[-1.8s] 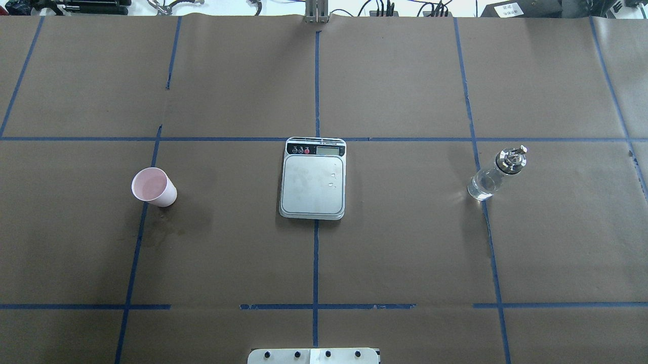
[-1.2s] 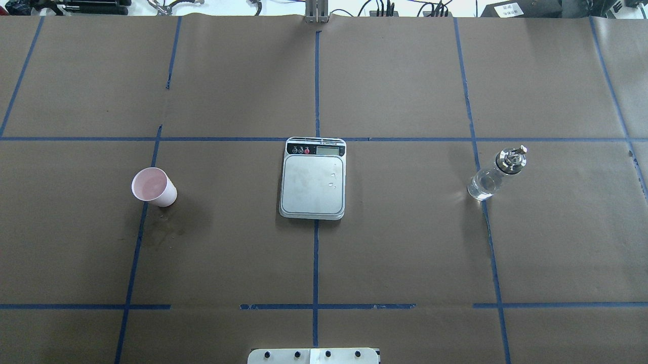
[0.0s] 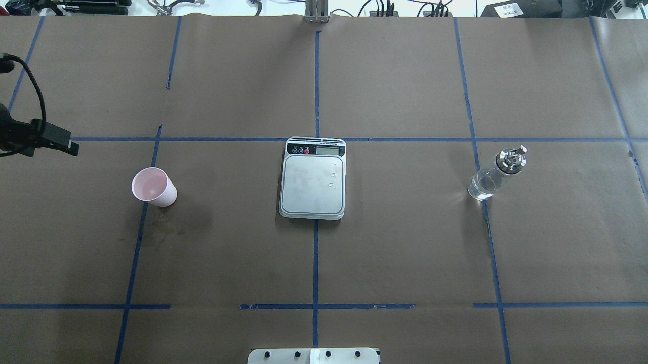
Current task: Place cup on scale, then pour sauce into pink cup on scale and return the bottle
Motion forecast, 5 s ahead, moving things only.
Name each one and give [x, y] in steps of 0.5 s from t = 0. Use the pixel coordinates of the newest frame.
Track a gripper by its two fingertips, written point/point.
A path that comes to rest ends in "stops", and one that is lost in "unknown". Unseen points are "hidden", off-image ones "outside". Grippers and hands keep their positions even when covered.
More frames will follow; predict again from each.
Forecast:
pink cup: [154, 187] [154, 187] [154, 187] [154, 187] [154, 187] [157, 190] [159, 190] [200, 171] [268, 159] [285, 164] [301, 169]
robot's left gripper: [34, 150]/[75, 150] [91, 182]/[129, 172] [105, 186]/[142, 175] [115, 189]/[152, 180] [121, 196]/[155, 188] [136, 199]/[152, 195] [145, 196]/[146, 196] [184, 176]/[185, 176] [255, 170]/[256, 170] [290, 175]/[292, 174] [297, 178]/[298, 177]

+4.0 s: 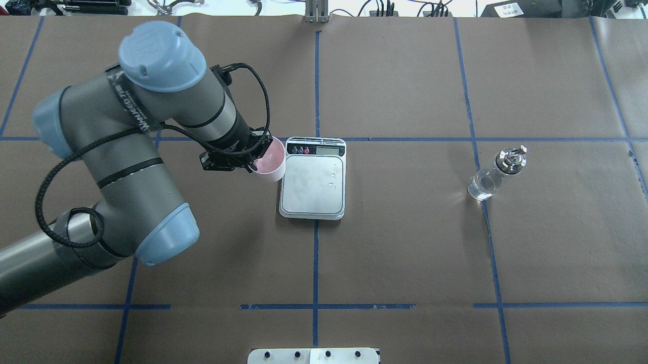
pink cup: [267, 159] [284, 164] [300, 168] [312, 172] stops
robot's left gripper: [252, 169]/[253, 168] [289, 175]/[291, 175] [297, 177]/[298, 177] [297, 181]/[298, 180] [292, 183]/[303, 178] [270, 182]/[307, 164] [234, 171]/[276, 156] [174, 151]/[221, 145] [119, 139]/[167, 142] [103, 136]/[151, 141] [79, 128]/[127, 138]
robot's right gripper: outside outside outside outside outside outside outside [611, 156]/outside [564, 173]/[613, 182] [540, 189]/[587, 195] [515, 208]/[562, 211]

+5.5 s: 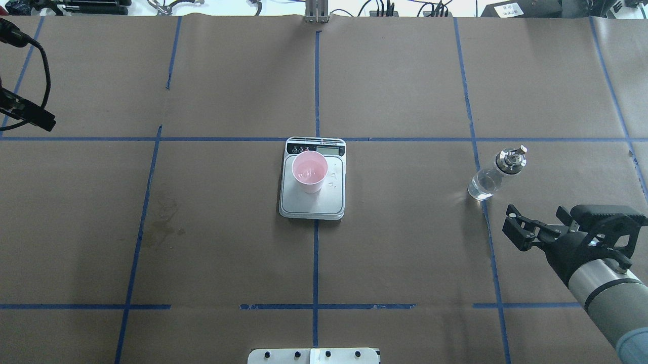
clear glass bottle with metal spout: [496, 175] [496, 175] [496, 175] [496, 175] [496, 175] [496, 175] [496, 175] [495, 173] [493, 167] [491, 161] [490, 141]
robot's left gripper: [4, 105]/[50, 125] outside/[33, 127] stops
robot's right gripper: [510, 208]/[556, 209] [504, 210]/[547, 210] [488, 214]/[529, 212] [484, 208]/[525, 206] [490, 196]/[531, 194] [476, 189]/[515, 188] [473, 183]/[512, 183] [472, 177]/[511, 178] [474, 173]/[513, 173] [472, 160]/[499, 160] [471, 141]/[501, 137]

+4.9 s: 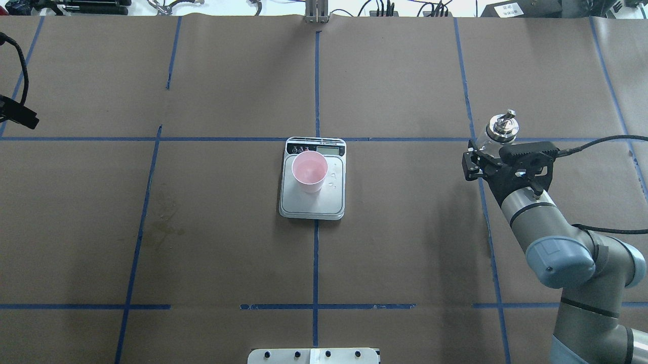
clear glass bottle with metal spout: [491, 145] [481, 125] [457, 115] [443, 108] [433, 112] [423, 120] [412, 130] [404, 137] [401, 136] [397, 134] [389, 133]
robot's left gripper: outside/[33, 123] outside/[32, 125] outside outside outside outside stops
robot's right gripper: [471, 143]/[500, 140] [461, 127]/[493, 120] [445, 116]/[476, 102] [433, 110]/[463, 93] [425, 115]/[453, 97] [422, 122]/[446, 103] [404, 130]/[425, 112] [399, 138]/[417, 121] [395, 137]/[407, 118] [396, 134]/[406, 116] [385, 134]/[391, 116]

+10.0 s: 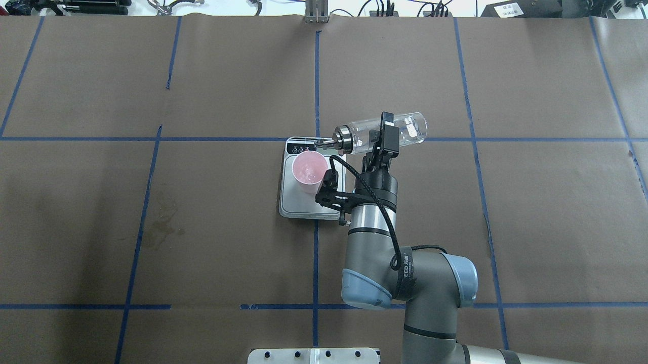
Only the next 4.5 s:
clear glass bottle with metal spout: [378, 132] [380, 131] [397, 131] [427, 133] [454, 132] [476, 139] [490, 149] [496, 157] [498, 165] [496, 167]
robot's right gripper: [376, 132]/[386, 115] [375, 130]/[391, 112] [386, 133]/[409, 116] [418, 135]/[447, 125] [442, 128]/[473, 124] [453, 134]/[483, 137] [474, 144]/[502, 148] [482, 148]/[509, 152] [481, 157]/[508, 161] [480, 160]/[507, 163]

